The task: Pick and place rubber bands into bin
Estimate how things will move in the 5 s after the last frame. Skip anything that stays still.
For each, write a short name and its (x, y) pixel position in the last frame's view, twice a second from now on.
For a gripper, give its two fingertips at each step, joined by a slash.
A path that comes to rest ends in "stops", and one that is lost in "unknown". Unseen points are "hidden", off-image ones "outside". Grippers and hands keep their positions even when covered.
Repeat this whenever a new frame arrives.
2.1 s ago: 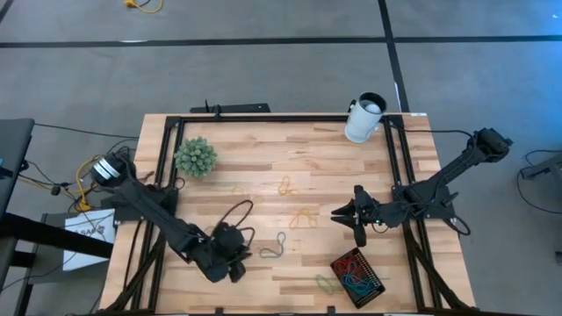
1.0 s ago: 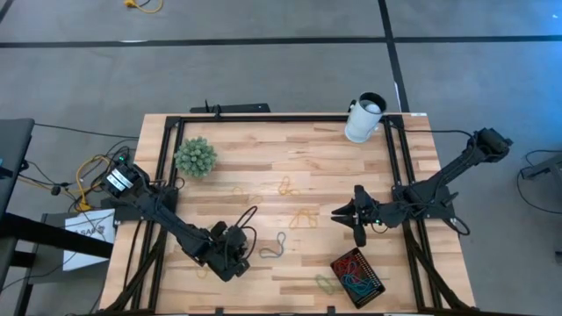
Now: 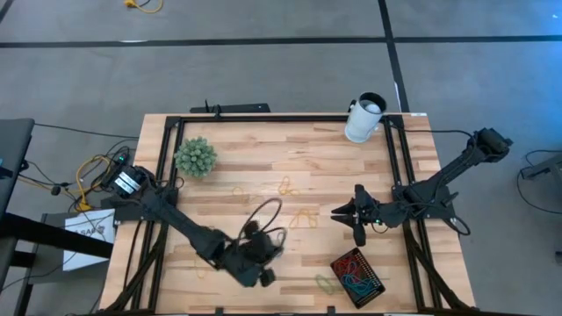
blue rubber band: hidden hidden (356, 270) (359, 273) (359, 278) (358, 281) (354, 280) stops
robot's left gripper: (282, 249)/(282, 249) (320, 243)/(320, 243) (352, 269)/(352, 269) (353, 271)/(353, 271) (353, 279)/(353, 279) (353, 278)/(353, 282) (336, 263)/(336, 269) (269, 230)/(269, 235) (243, 198)/(244, 203) (279, 246)/(280, 251) (282, 252)/(283, 257)

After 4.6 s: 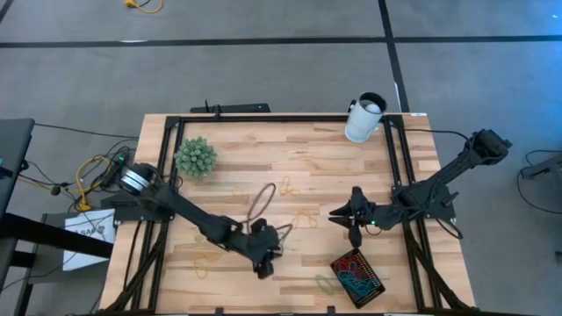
blue rubber band: (274, 247) hidden hidden hidden (344, 275) (349, 277) (354, 279) stops
robot's left gripper: (280, 250)/(281, 255) (281, 251)/(282, 256) (281, 252)/(281, 252) (322, 274)/(322, 274) (342, 272)/(342, 272) (360, 280)/(360, 280) (354, 283)/(354, 283) (355, 285)/(354, 291) (326, 257)/(325, 263) (238, 199)/(240, 205) (224, 204)/(227, 210)
robot's right gripper: (328, 218)/(329, 214) (328, 217)/(329, 213) (328, 217)/(329, 213) (328, 217)/(329, 213) (326, 211)/(327, 207) (327, 217)/(327, 212) (332, 238)/(330, 233) (335, 240)/(333, 235) (335, 241)/(334, 236) (331, 243)/(329, 237) (310, 220)/(310, 215)

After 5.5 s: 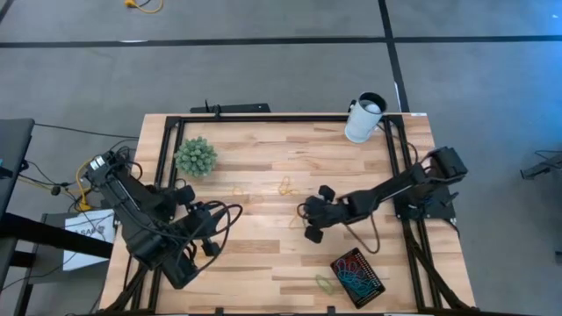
yellow rubber band: (303, 219) (303, 219) hidden (355, 259) (357, 272) (360, 287) stops
robot's right gripper: (303, 215)/(305, 211) (301, 214)/(302, 210) (315, 213)/(315, 213) (353, 246)/(353, 246) (369, 281)/(369, 281) (369, 299)/(369, 299) (374, 304)/(374, 303) (363, 286)/(363, 284) (327, 247)/(328, 245) (297, 208)/(297, 206) (285, 192)/(285, 190)

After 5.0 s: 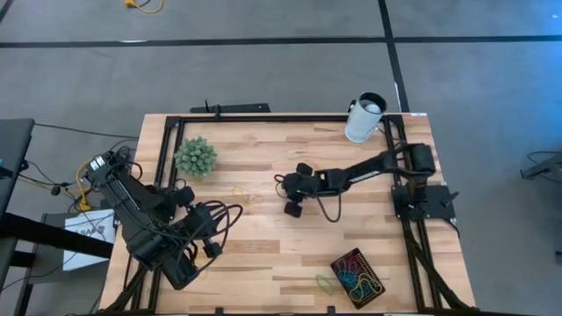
yellow rubber band: hidden hidden (288, 185) (288, 185) hidden hidden hidden hidden (357, 281) hidden (358, 281)
robot's right gripper: (285, 192)/(285, 190) (281, 191)/(282, 190) (293, 195)/(293, 195) (297, 203)/(297, 200) (289, 191)/(291, 181) (285, 193)/(287, 186) (284, 197)/(284, 197) (333, 243)/(333, 243) (360, 279)/(360, 278) (364, 283)/(365, 281) (364, 282)/(365, 276)

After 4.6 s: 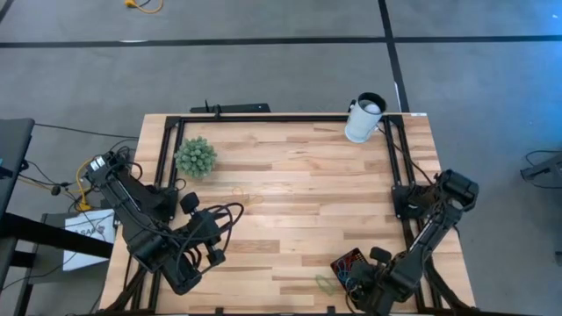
yellow rubber band: (248, 196) (248, 196) (248, 196) (248, 196) (248, 196) hidden hidden hidden hidden hidden (359, 278)
robot's right gripper: (365, 284)/(366, 280) (361, 279)/(362, 273) (317, 218)/(319, 212) (259, 209)/(259, 204) (249, 204)/(249, 200) (246, 205)/(246, 201) (253, 209)/(253, 209) (308, 237)/(308, 237) (373, 289)/(373, 289) (380, 283)/(380, 283) (368, 294)/(368, 294)

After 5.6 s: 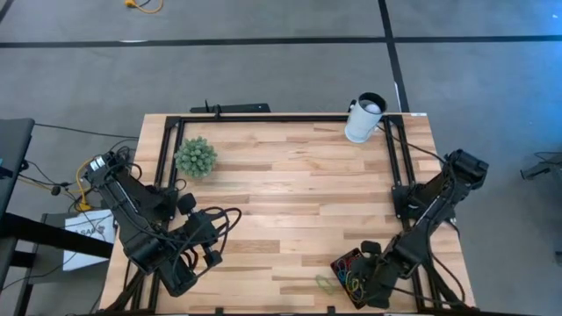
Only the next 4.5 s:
robot's left gripper: (226, 214)/(229, 220) (225, 219)/(228, 224) (200, 233)/(203, 238) (202, 255)/(204, 259) (197, 255)/(200, 259) (201, 253)/(204, 257) (204, 253)/(206, 259) (210, 252)/(214, 262) (213, 253)/(216, 261) (228, 261)/(228, 261)
robot's right gripper: (362, 283)/(362, 282) (360, 287)/(360, 283) (358, 281)/(356, 277) (347, 251)/(347, 247) (371, 221)/(369, 217) (359, 225)/(358, 221) (346, 239)/(345, 235) (333, 238)/(333, 235) stops

